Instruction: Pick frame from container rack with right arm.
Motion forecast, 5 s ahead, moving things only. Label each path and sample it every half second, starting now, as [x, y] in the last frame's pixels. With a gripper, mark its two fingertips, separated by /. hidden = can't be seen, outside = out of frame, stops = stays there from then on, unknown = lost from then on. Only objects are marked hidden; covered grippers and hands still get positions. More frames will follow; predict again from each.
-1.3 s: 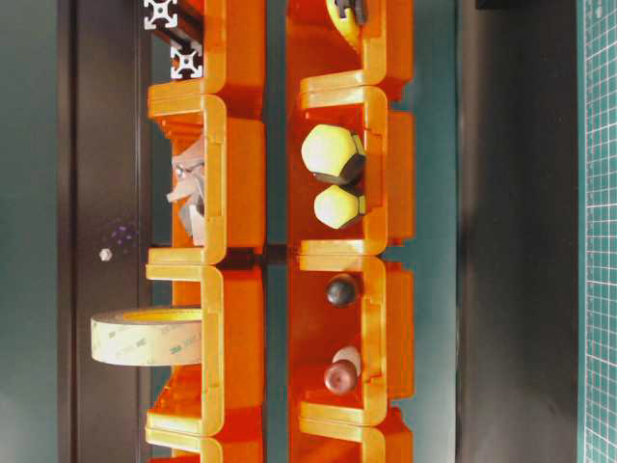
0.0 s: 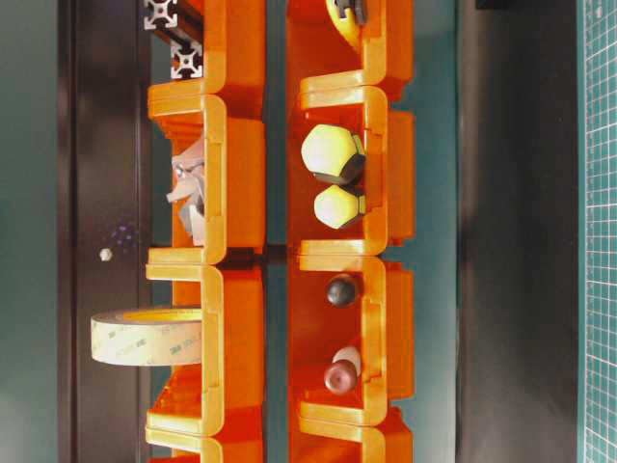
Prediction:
black aluminium extrusion: [183, 27] [183, 27] [183, 27] [183, 27] [183, 27] [176, 22] [169, 18] [109, 30] [53, 56] [193, 99] [505, 157]
black robot gripper: outside outside outside outside [220, 8]/[217, 0] [212, 22]/[207, 8] [204, 35]/[197, 16] outside outside outside [466, 124]/[514, 75]

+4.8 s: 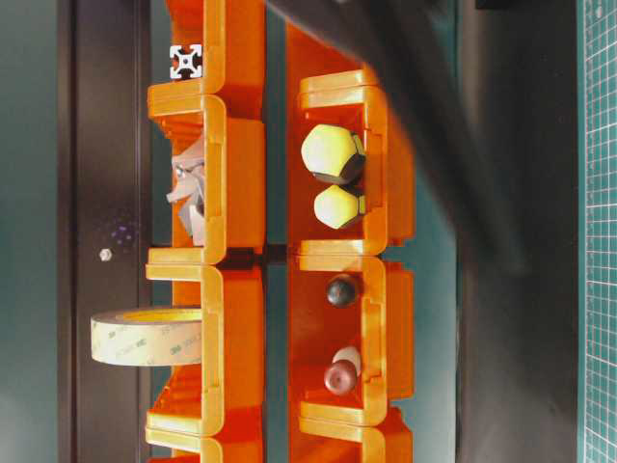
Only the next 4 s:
black aluminium extrusion: [439, 130] [598, 192] [612, 159] hidden hidden hidden hidden hidden hidden
black robot gripper: [390, 72]/[439, 14] [572, 196]/[615, 160] [615, 207]/[615, 174] outside [598, 149]/[601, 128] [497, 56]/[509, 40] [431, 8]/[443, 0] outside outside

